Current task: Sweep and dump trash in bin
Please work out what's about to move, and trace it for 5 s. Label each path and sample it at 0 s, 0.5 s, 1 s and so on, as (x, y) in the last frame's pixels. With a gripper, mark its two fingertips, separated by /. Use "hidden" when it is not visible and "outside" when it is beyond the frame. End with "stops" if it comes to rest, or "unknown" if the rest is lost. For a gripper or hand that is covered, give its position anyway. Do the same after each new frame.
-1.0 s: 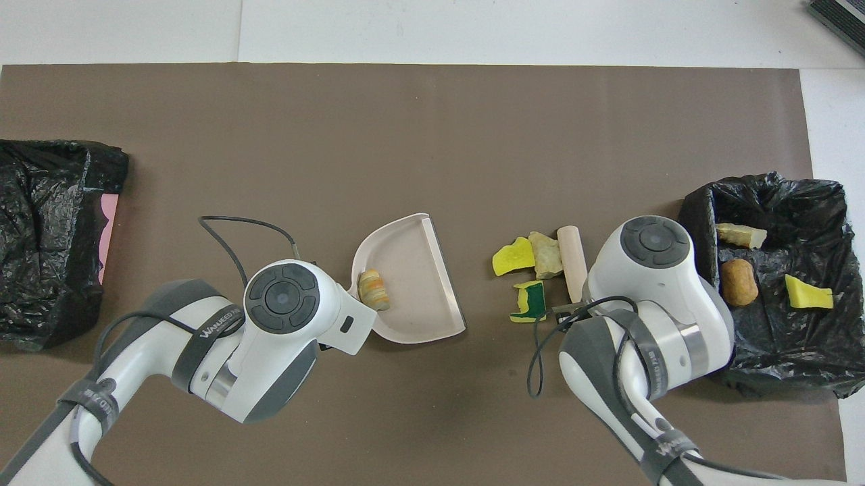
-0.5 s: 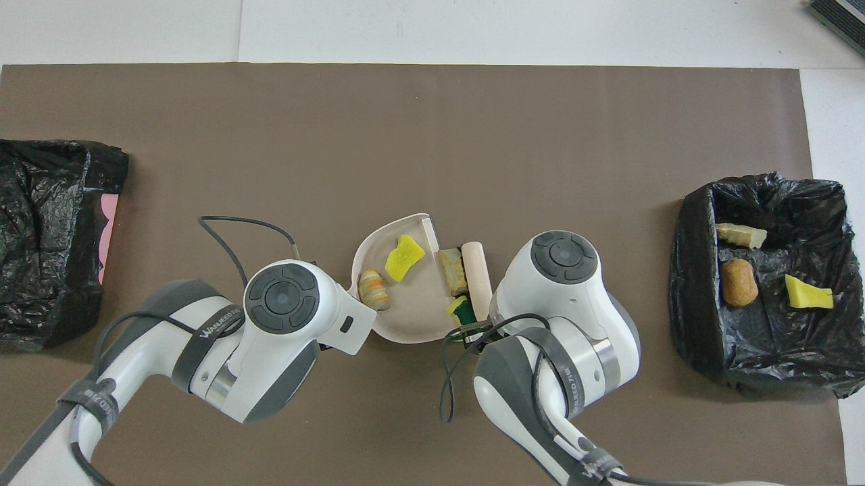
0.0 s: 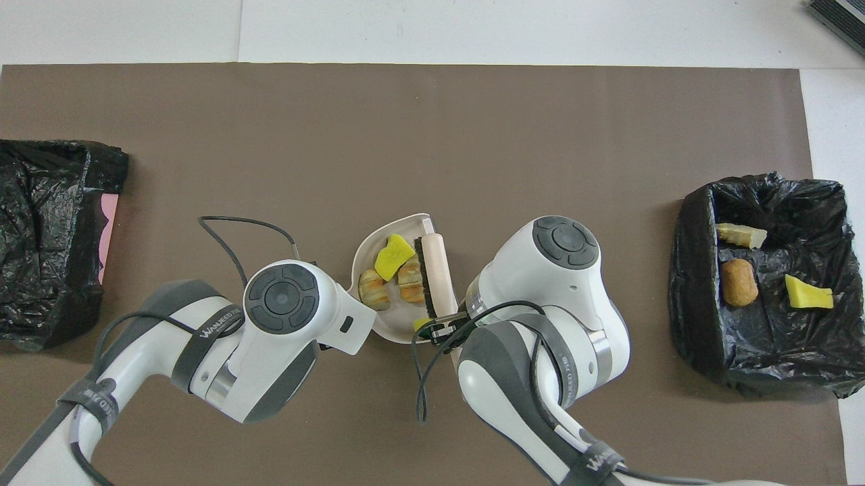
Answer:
beige dustpan: (400, 282) (400, 282) (380, 277) (307, 269) (174, 254) (7, 243) (0, 248) hidden hidden hidden (13, 211)
beige hand brush: (445, 305) (445, 286) (499, 284) (511, 298) (445, 351) (393, 397) stops
yellow sponge piece: (393, 255) (393, 255) (377, 248) (314, 240) (191, 222) (4, 201) hidden hidden hidden hidden hidden
yellow and green sponge piece: (430, 321) (432, 319) (418, 312) (348, 311) (219, 301) (38, 289) (0, 286) hidden hidden (0, 282) (0, 282)
striped pastry piece: (411, 279) (411, 279) (395, 275) (330, 270) (208, 257) (20, 244) hidden (0, 243) (0, 242) (0, 242) hidden
small bread roll: (373, 289) (373, 289) (354, 281) (281, 272) (151, 256) hidden hidden hidden hidden hidden hidden
robot's left gripper: (328, 313)/(324, 297) (328, 313)/(323, 297) (314, 303)/(311, 287) (226, 286)/(225, 268) (76, 268)/(77, 248) outside outside outside outside outside outside
robot's right gripper: (461, 344)/(447, 347) (458, 323)/(444, 326) (511, 315)/(496, 318) (534, 331)/(519, 334) (461, 383)/(445, 385) (409, 424)/(395, 425) (411, 414)/(376, 416) (432, 374)/(375, 376) (492, 313)/(430, 323) (587, 250)/(523, 262) (672, 225)/(609, 224)

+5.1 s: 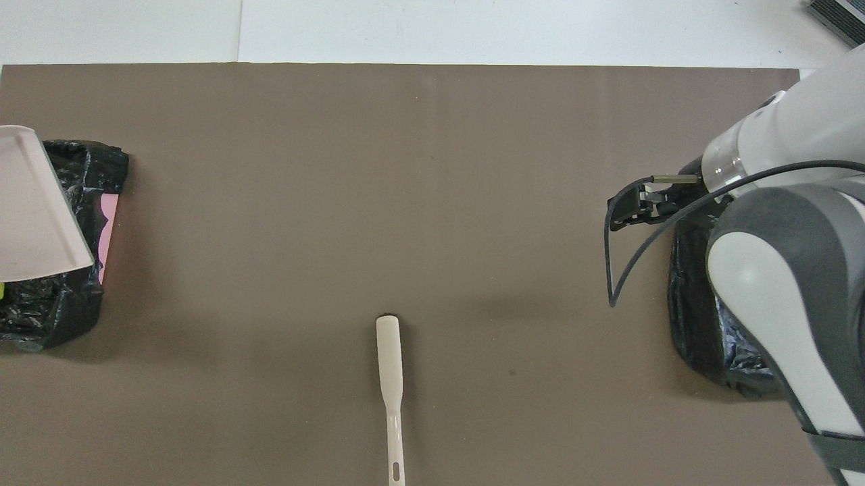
beige dustpan: (13, 211) (134, 186) (260, 181) (365, 177) (394, 168) stops
robot's left gripper: outside (54, 250)/(38, 235) (226, 245)/(208, 237) (366, 240)/(349, 239) (403, 220)/(387, 220) (409, 218)/(385, 219) (390, 204)/(335, 200) (270, 207)/(201, 201) (138, 228)/(56, 217) (112, 234)/(31, 226) (87, 232)/(3, 226)
robot's right gripper: (677, 225)/(614, 222) (739, 212)/(672, 210) (799, 206)/(727, 198) (834, 207)/(763, 198) (834, 208)/(761, 200) (824, 227)/(749, 222) (833, 228)/(757, 222) stops

